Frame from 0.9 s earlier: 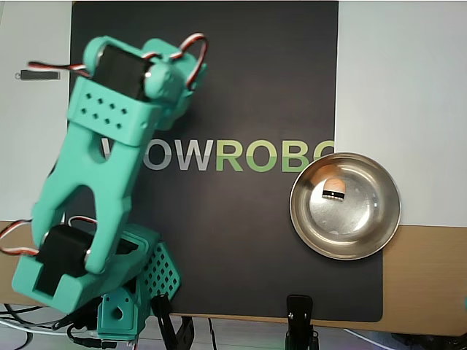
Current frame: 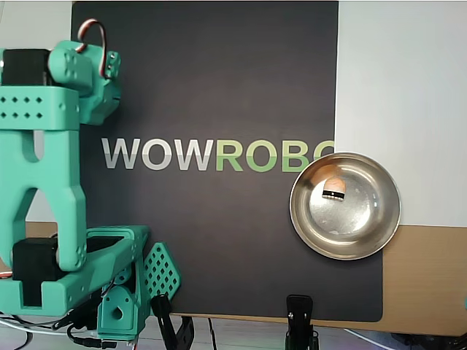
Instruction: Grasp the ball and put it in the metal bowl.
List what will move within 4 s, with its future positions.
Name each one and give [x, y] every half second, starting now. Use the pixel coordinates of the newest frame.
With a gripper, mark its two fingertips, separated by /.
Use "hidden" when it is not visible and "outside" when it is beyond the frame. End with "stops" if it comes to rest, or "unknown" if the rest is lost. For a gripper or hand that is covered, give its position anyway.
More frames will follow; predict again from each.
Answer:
teal gripper: [104, 99]/[99, 99] [91, 102]/[86, 103] [101, 90]/[97, 90] [112, 98]/[107, 98] [122, 106]/[117, 107] [132, 114]/[128, 115] stops

